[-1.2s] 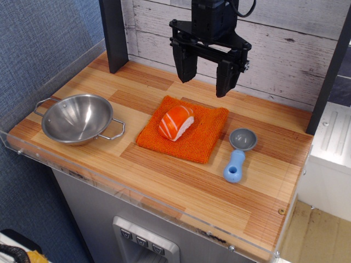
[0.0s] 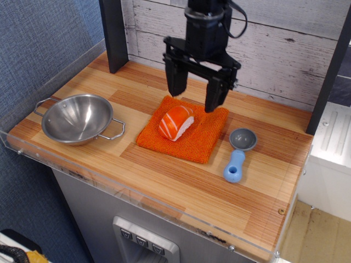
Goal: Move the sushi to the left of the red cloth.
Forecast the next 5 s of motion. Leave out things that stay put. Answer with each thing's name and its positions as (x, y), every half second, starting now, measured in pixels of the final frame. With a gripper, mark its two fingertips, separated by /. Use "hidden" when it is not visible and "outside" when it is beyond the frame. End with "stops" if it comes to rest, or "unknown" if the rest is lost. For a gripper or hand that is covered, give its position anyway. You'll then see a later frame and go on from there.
salmon sushi piece: (176, 123) (176, 123) (176, 123) (177, 122) (177, 122) (178, 121) (175, 97) (169, 78) (158, 67) (136, 66) (127, 70)
black robot gripper: (175, 95)/(211, 111) (157, 105)/(193, 124) (144, 125)/(177, 141) (151, 125)/(181, 139) (158, 125)/(184, 137) (165, 125)/(187, 135) (163, 103)/(187, 110) (157, 84)/(180, 90) (147, 73)/(167, 79) (125, 72)/(146, 78) (115, 75)/(136, 81)

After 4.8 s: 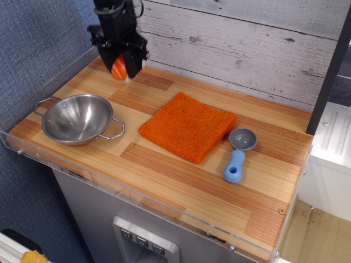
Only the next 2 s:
salmon sushi piece: (123, 66) (134, 76) (146, 87) (149, 89) (149, 89)
black robot gripper: (111, 71)/(133, 77) (121, 81)/(142, 88) (132, 91)/(151, 98) (133, 97)/(159, 104) (129, 69)/(159, 75)

